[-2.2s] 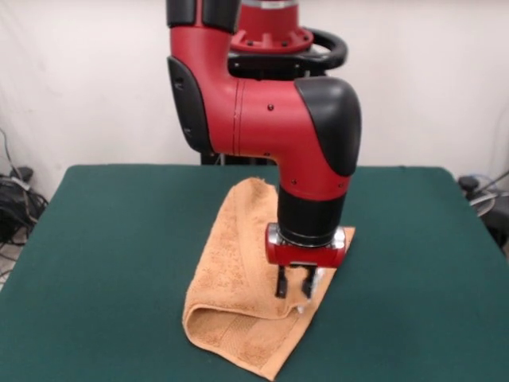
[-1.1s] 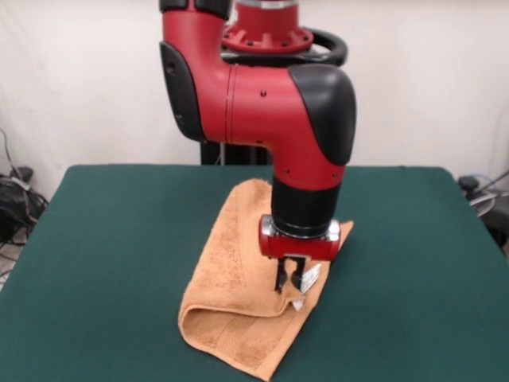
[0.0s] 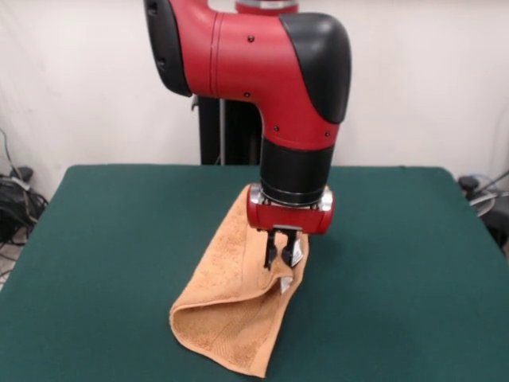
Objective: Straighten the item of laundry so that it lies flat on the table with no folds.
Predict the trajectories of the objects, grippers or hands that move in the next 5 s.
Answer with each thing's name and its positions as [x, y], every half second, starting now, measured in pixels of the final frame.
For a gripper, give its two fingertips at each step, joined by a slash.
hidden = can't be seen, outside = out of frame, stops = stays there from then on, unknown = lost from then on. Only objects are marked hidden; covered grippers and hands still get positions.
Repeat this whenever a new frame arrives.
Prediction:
gripper: [283, 267]/[283, 267] [284, 267]/[284, 267] [285, 267]/[285, 267] [283, 268]/[283, 268] [280, 268]/[280, 268] [280, 268]/[280, 268] [279, 266]/[279, 266] [278, 264]/[278, 264] [278, 263]/[278, 263] [254, 254]/[254, 254] [203, 224]/[203, 224]

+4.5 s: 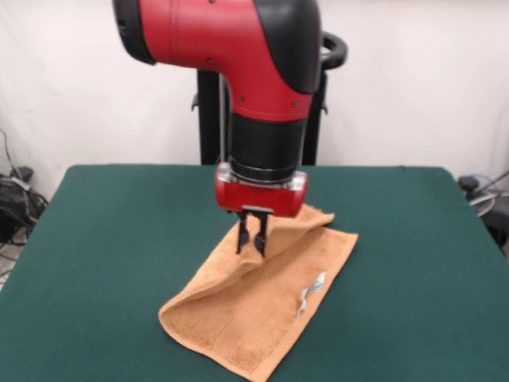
orange towel: [254, 280] [246, 275] [239, 269] [237, 270] [238, 270] [236, 268] [233, 268] [232, 273] stops
gripper: [254, 254]/[254, 254] [203, 224]/[203, 224] [182, 208]/[182, 208] [183, 211]/[183, 211] [187, 210]/[187, 210] [183, 203]/[183, 203] [167, 198]/[162, 198] [172, 200]/[143, 201] [167, 198]/[137, 198] [207, 203]/[176, 205] [283, 235]/[254, 240]

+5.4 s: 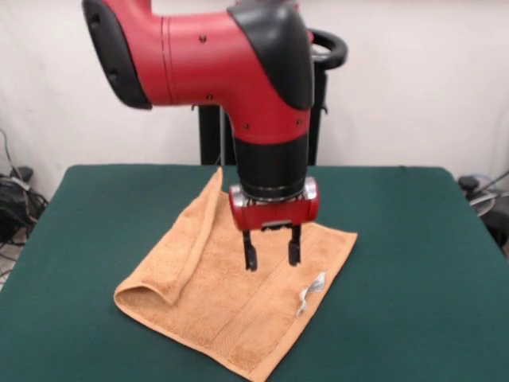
orange towel: [233, 275] [233, 275] [233, 275] [233, 275] [233, 275] [228, 275] [225, 275] [223, 274] [220, 273] [214, 273] [213, 273]
gripper: [295, 262]/[267, 267] [264, 271]/[236, 274] [239, 275]/[211, 277] [240, 298]/[212, 300] [238, 300]/[211, 302] [227, 299]/[200, 300] [195, 295]/[167, 295] [181, 292]/[153, 292] [171, 281]/[143, 281] [136, 246]/[108, 244] [110, 223]/[80, 222]

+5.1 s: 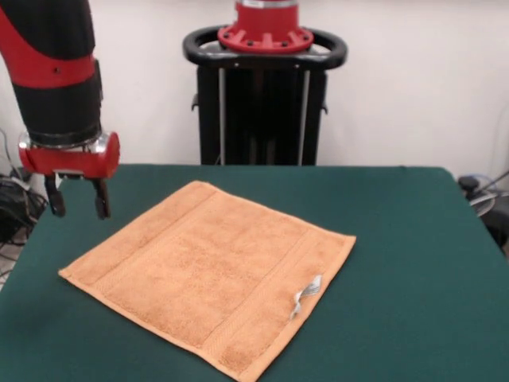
gripper: [109, 213]/[78, 212] [126, 166]/[93, 166] [164, 149]/[131, 149] [200, 162]/[168, 163] [228, 165]/[197, 167] [241, 161]/[211, 163] [237, 155]/[206, 156] [235, 150]/[203, 151] stops

